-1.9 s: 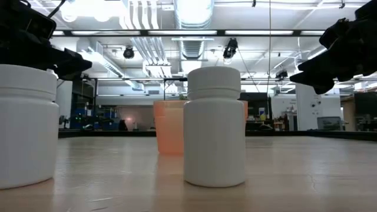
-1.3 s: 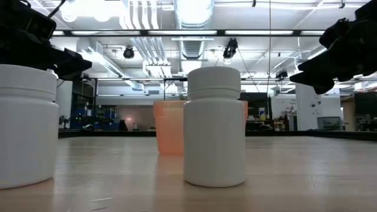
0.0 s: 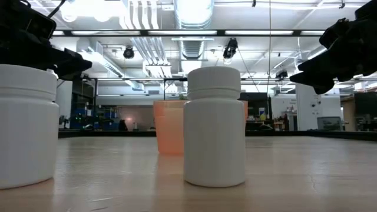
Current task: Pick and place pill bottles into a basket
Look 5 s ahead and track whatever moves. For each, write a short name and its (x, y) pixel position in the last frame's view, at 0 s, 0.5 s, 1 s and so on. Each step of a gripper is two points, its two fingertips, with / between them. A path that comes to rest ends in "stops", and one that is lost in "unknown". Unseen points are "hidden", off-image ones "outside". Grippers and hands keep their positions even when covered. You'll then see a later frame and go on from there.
robot's right gripper: (297, 69)/(289, 79) (297, 69)/(289, 79) (297, 69)/(289, 79) (297, 69)/(289, 79) (297, 69)/(289, 79) (297, 69)/(289, 79) (297, 69)/(289, 79) (298, 75)/(288, 73) (295, 60)/(287, 68) (300, 5)/(289, 23) outside

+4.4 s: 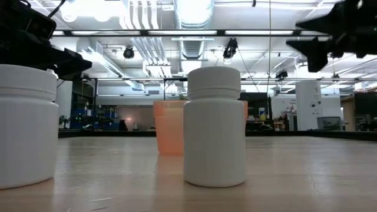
robot's right gripper: (294, 26)/(285, 42) outside outside outside outside outside outside outside outside outside outside

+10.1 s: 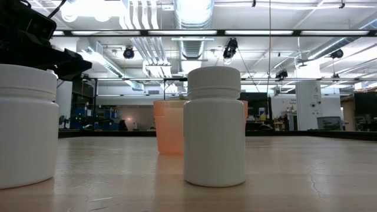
robot's right gripper: outside outside outside outside outside outside outside outside outside outside (315, 30)/(305, 40)

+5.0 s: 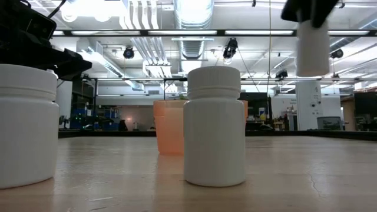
small white pill bottle: (313, 48) (262, 49) (219, 55) (218, 87) hidden (228, 111) hidden hidden hidden (237, 125) (237, 125)
translucent orange basket: (201, 127) (201, 127) (201, 127) (201, 127) (201, 127) (205, 127) (207, 127) (210, 127) stops
robot's right gripper: (315, 30)/(305, 40) (262, 31)/(257, 42) (218, 35)/(213, 45) (220, 67)/(214, 71) (221, 81)/(215, 84) (231, 93)/(224, 97) (230, 98)/(223, 102) (236, 109)/(227, 112) (238, 107)/(226, 111) (236, 59)/(225, 71) (329, 17)/(294, 43)

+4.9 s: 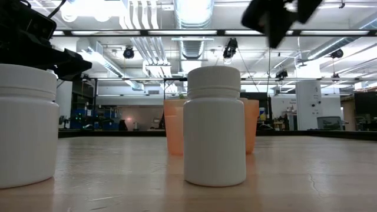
robot's right gripper: (298, 24)/(273, 47) outside/(371, 25) outside outside outside outside outside outside outside outside (317, 32)/(293, 45)

